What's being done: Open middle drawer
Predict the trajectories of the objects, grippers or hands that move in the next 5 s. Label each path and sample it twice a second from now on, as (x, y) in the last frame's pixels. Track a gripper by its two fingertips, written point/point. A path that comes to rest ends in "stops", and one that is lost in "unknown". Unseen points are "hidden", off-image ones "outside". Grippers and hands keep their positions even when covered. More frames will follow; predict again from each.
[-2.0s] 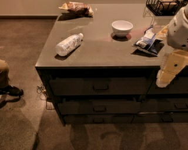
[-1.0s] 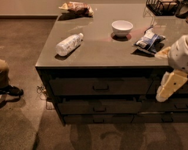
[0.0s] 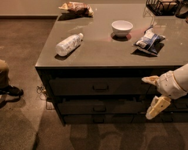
robot gripper: (142, 79)/(148, 118) (141, 80)/(147, 119) (138, 85)/(146, 121) (135, 89)/(144, 124) (132, 93)/(142, 127) (131, 97)/(140, 129) (130, 99)/(139, 131) (129, 98)/(137, 129) (126, 98)/(134, 128) (124, 98)/(132, 127) (121, 98)/(129, 126)

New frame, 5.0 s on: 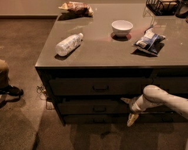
dark gray drawer with metal handle: (99, 106) (99, 106) (99, 106) (99, 108) (99, 112) (99, 115) (99, 115) (99, 117) stops
robot gripper: (121, 98)/(129, 126) (120, 98)/(127, 125) (119, 99)/(124, 122) (118, 102)/(121, 121) (119, 111)/(122, 124) (120, 116)/(122, 126) (120, 115)/(122, 125) (120, 120)/(121, 130) (120, 121)/(122, 131) stops

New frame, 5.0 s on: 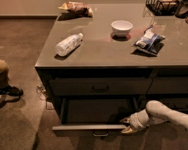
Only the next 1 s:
robot gripper: (120, 121)/(122, 132) (120, 120)/(124, 138) (120, 112)/(130, 143)

